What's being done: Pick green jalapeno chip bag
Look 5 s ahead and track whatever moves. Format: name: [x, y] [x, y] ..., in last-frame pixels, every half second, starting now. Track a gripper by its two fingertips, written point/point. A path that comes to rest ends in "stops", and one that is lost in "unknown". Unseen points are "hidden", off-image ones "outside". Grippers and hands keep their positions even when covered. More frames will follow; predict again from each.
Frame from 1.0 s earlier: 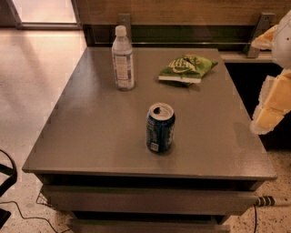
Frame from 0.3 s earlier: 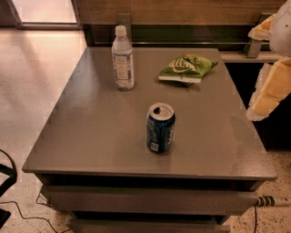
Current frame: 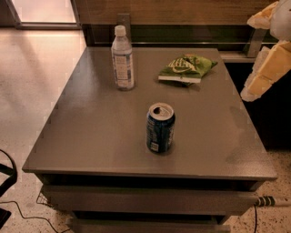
green jalapeno chip bag: [187, 70] [187, 70] [187, 70] [187, 70] [187, 70] [187, 70] [187, 70] [187, 70] [187, 70] [185, 69] [179, 68]
robot gripper with yellow fingers: [245, 97]/[248, 22] [227, 82]/[243, 19] [208, 72]/[234, 15] [202, 68]/[232, 13] [196, 64]/[228, 14] [190, 61]/[223, 18] [186, 61]/[217, 26] [186, 69]/[213, 36] [186, 76]/[210, 46] [180, 82]/[200, 54] [176, 83]/[193, 56]

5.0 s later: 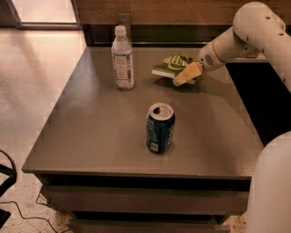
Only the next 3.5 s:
green jalapeno chip bag: [179, 68] [177, 67] [173, 61] [173, 60] [172, 60] [172, 60] [176, 51] [181, 37]
robot gripper with yellow fingers: [176, 83]/[193, 56] [173, 81]/[184, 62] [172, 76]/[176, 68] [172, 76]/[175, 70] [172, 76]/[175, 71] [172, 76]/[175, 71] [178, 66]/[181, 61] [187, 52]/[189, 46]

